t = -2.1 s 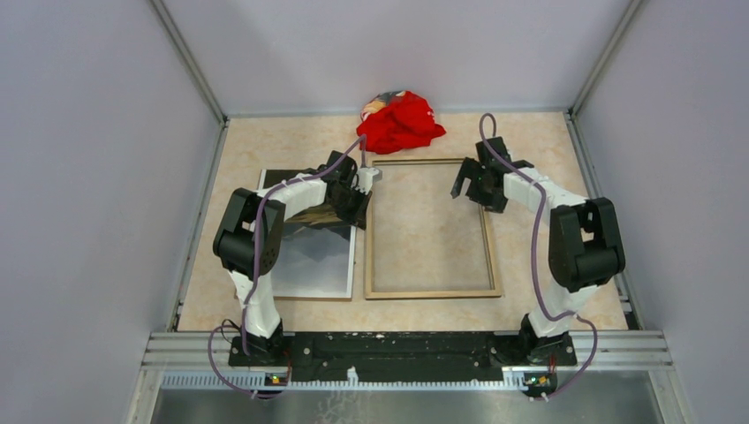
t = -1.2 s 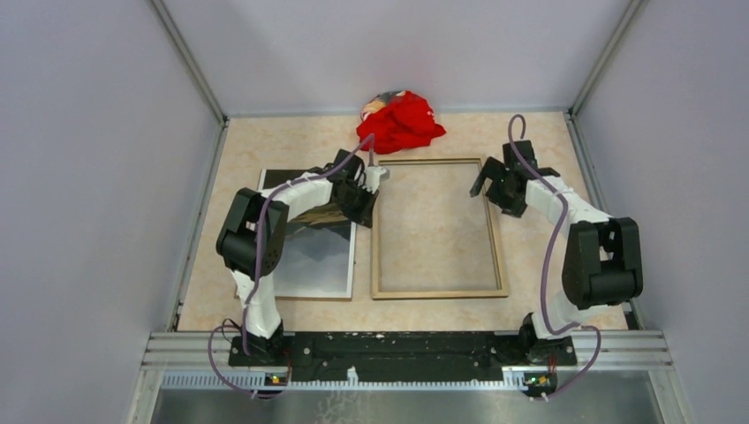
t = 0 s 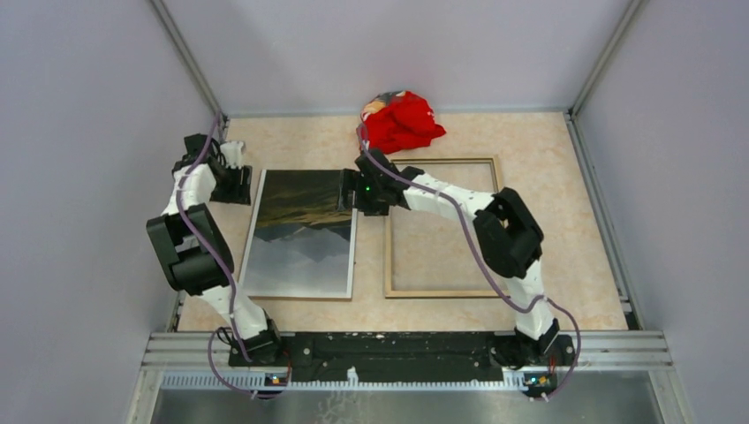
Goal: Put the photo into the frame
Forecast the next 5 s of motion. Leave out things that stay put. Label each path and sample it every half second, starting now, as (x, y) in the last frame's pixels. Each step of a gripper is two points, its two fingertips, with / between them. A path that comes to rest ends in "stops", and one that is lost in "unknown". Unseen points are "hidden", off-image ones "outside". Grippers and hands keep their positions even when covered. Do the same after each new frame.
robot's left gripper: (231, 201)/(251, 202) (234, 222)/(244, 223) (241, 226)/(248, 227) (244, 224)/(250, 226) (246, 223)/(252, 224) (249, 223)/(254, 225) (253, 216)/(259, 217) (265, 220)/(270, 222) (274, 217)/(280, 219) (252, 200)/(258, 201) (257, 214)/(262, 215)
robot's right gripper: (337, 208)/(365, 212) (338, 217)/(364, 222) (334, 215)/(357, 222) (335, 216)/(357, 222) (325, 207)/(348, 211) (337, 214)/(364, 216) (347, 215)/(374, 220) (340, 214)/(365, 222) stops

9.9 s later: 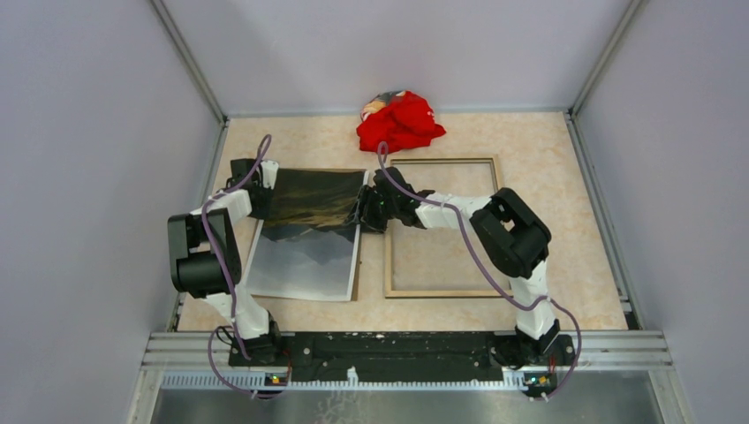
landscape photo: (309, 233) (320, 221) (390, 184) (469, 176) (462, 228) (458, 227) (458, 225) (460, 224) (457, 224) (452, 224) (448, 225)
robot's left gripper: (259, 213)/(262, 214) (244, 208)/(269, 214) (237, 197)/(267, 203) (241, 200)/(270, 207) (242, 200)/(271, 206) (243, 206)/(273, 213) stops
robot's right gripper: (344, 224)/(355, 229) (348, 220)/(349, 221) (410, 156)/(410, 156) (479, 153)/(480, 153) (427, 213)/(428, 213) (416, 209)/(417, 209) (425, 198)/(425, 198) (428, 204)/(428, 204) (420, 208)/(420, 208) (401, 212)/(427, 212) (389, 214)/(423, 212)

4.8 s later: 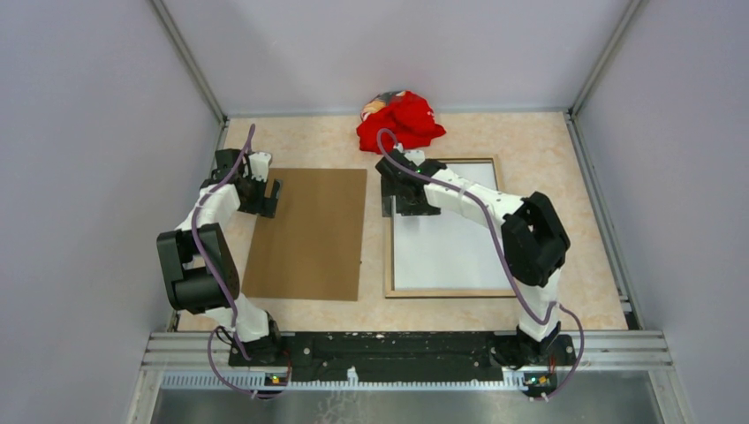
brown backing board: (309, 232) (309, 232) (309, 232) (309, 232) (308, 231) (308, 230) (301, 223) (301, 216) (309, 212) (360, 140) (366, 124)
robot's left gripper: (244, 206)/(273, 213) (228, 196)/(259, 202) (217, 215)/(242, 219) (235, 216)/(246, 218) (254, 209)/(259, 210) (260, 206)/(262, 206) (260, 203)/(261, 203) (270, 202)/(273, 204) (267, 199)/(289, 207) (281, 146)/(301, 176) (305, 174)/(317, 212)
robot's right gripper: (394, 214)/(427, 212) (355, 219)/(388, 216) (340, 230)/(369, 231) (339, 222)/(365, 227) (336, 219)/(362, 227) (338, 218)/(361, 228) (328, 204)/(346, 215) (314, 189)/(320, 194) (338, 204)/(338, 204) (385, 132)/(386, 132) (401, 113)/(401, 114)

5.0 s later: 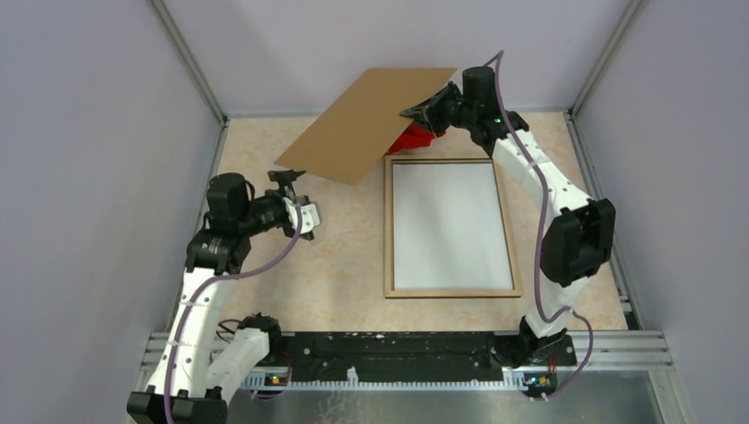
brown backing board: (366, 123) (344, 133) (340, 128) (339, 150) (337, 170) (330, 180) (322, 188) (322, 162) (395, 133) (457, 172) (460, 202)
robot's left gripper: (306, 172)/(318, 210) (314, 154)/(322, 175) (318, 163)/(318, 163) (319, 179)/(319, 179) (317, 189)/(317, 189) (314, 191)/(314, 191) (311, 191)/(311, 191) (301, 130)/(318, 173) (289, 97)/(318, 136) (316, 136)/(338, 167) (354, 182)/(369, 204)
robot's right gripper: (401, 114)/(401, 114) (388, 125)/(388, 125) (384, 112)/(391, 129) (420, 147)/(444, 124) (409, 195)/(419, 159) (387, 195)/(391, 172) (380, 185)/(380, 184) (368, 172)/(368, 171) (429, 93)/(429, 92) (500, 138)/(500, 138) (498, 175)/(498, 176)

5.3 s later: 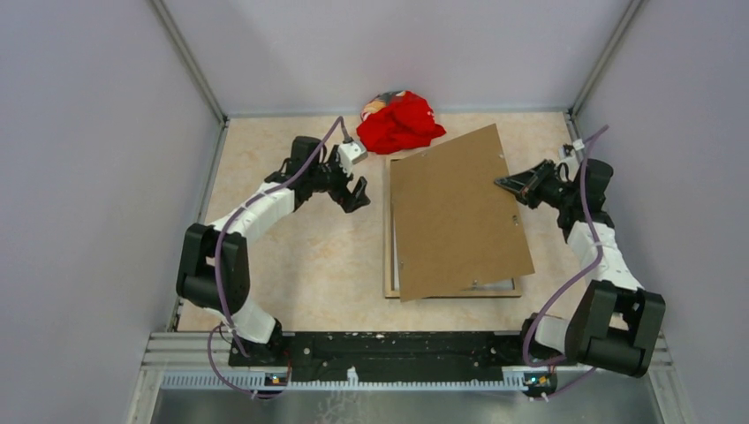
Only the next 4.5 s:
robot's left gripper: (353, 179)/(369, 201) (358, 188)/(372, 207) (360, 194)/(374, 212) (368, 199)/(380, 214) (368, 201)/(379, 215) (372, 203)/(383, 218) stops

